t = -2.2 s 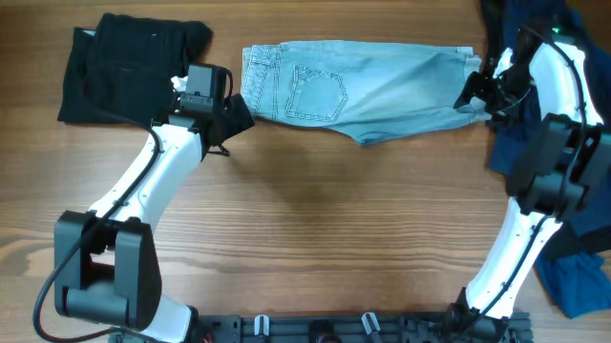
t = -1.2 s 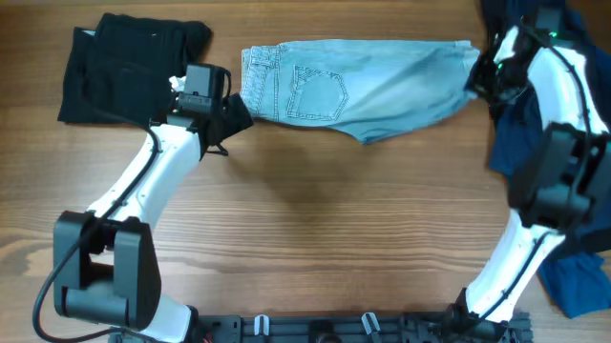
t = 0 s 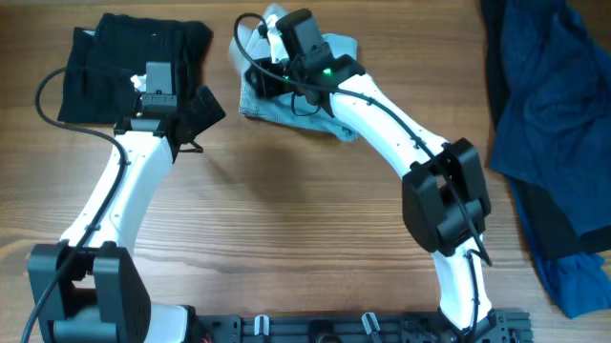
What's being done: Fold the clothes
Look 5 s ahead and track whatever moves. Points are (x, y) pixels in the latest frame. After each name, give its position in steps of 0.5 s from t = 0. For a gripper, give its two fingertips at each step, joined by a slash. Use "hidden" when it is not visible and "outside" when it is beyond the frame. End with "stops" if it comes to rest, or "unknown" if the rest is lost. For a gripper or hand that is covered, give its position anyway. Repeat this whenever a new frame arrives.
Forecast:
light blue denim shorts: (296, 80) (294, 84) (294, 84) (294, 84) (294, 84) (307, 83) (300, 74) (205, 45) (119, 8) (123, 28) (131, 53)
robot's left gripper: (171, 131)/(210, 106) (175, 131)/(214, 107) (253, 124)/(296, 115) (230, 101)/(263, 76) (224, 103)/(256, 94) (261, 97)/(283, 93) (287, 90)/(288, 90) (201, 20)/(202, 19) outside outside (110, 70)/(127, 64)
robot's right gripper: (242, 78)/(265, 73) (326, 35)/(367, 42) (392, 55)/(430, 70) (402, 60)/(440, 76) (402, 69)/(440, 86) (402, 69)/(440, 86) (402, 68)/(440, 85) (402, 67)/(440, 84) (402, 66)/(440, 83) (402, 64)/(440, 80) (402, 57)/(440, 74)

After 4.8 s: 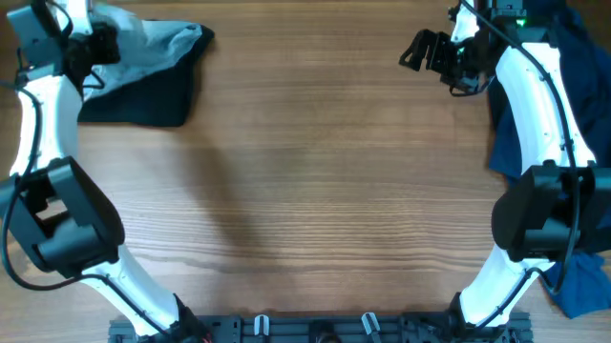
light blue denim shorts: (132, 50) (130, 60) (129, 62) (134, 69) (122, 72) stops
robot's left gripper: (110, 31)/(116, 31) (113, 116)/(147, 93) (80, 45)/(107, 37) (121, 91)/(146, 83) (112, 56)/(162, 47) (118, 56)/(169, 48) (119, 56)/(169, 49) (119, 56)/(169, 49) (119, 56)/(169, 49) (119, 62)/(169, 54) (154, 117)/(212, 131)
robot's right gripper: (402, 60)/(440, 77) (402, 55)/(440, 72) (402, 54)/(440, 70) (402, 52)/(440, 68) (453, 23)/(510, 22) (472, 35)/(538, 30) (489, 86)/(566, 75) (432, 176)/(486, 166) (427, 180)/(477, 171) stops

